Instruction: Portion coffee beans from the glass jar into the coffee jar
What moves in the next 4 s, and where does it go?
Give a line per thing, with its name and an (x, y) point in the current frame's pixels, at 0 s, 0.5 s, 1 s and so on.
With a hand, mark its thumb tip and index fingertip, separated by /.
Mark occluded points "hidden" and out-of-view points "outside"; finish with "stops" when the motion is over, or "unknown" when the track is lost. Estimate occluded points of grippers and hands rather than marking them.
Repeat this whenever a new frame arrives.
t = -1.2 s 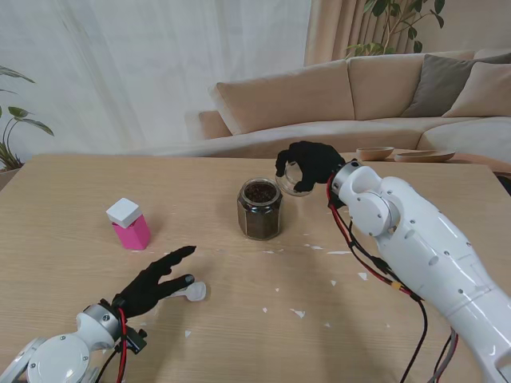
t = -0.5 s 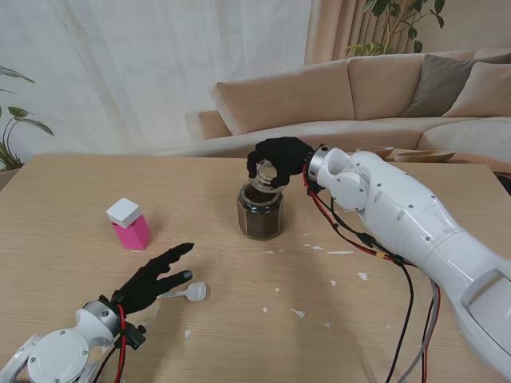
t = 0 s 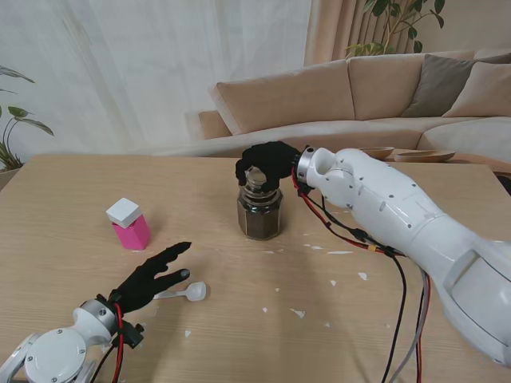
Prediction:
left hand: (187, 273)/(191, 243) (187, 273)/(191, 243) (187, 273)/(191, 243) (187, 273)/(191, 243) (186, 273)/(190, 243) (189, 276)/(194, 245) (194, 272)/(198, 241) (200, 262)/(203, 233) (203, 256)/(205, 229)
right hand: (264, 189)/(242, 184) (267, 192)/(244, 188) (267, 193)/(244, 190) (262, 195)/(229, 184) (263, 188)/(241, 166) (262, 224)/(250, 195) (263, 244)/(255, 211) (264, 255)/(258, 221) (264, 261)/(260, 227)

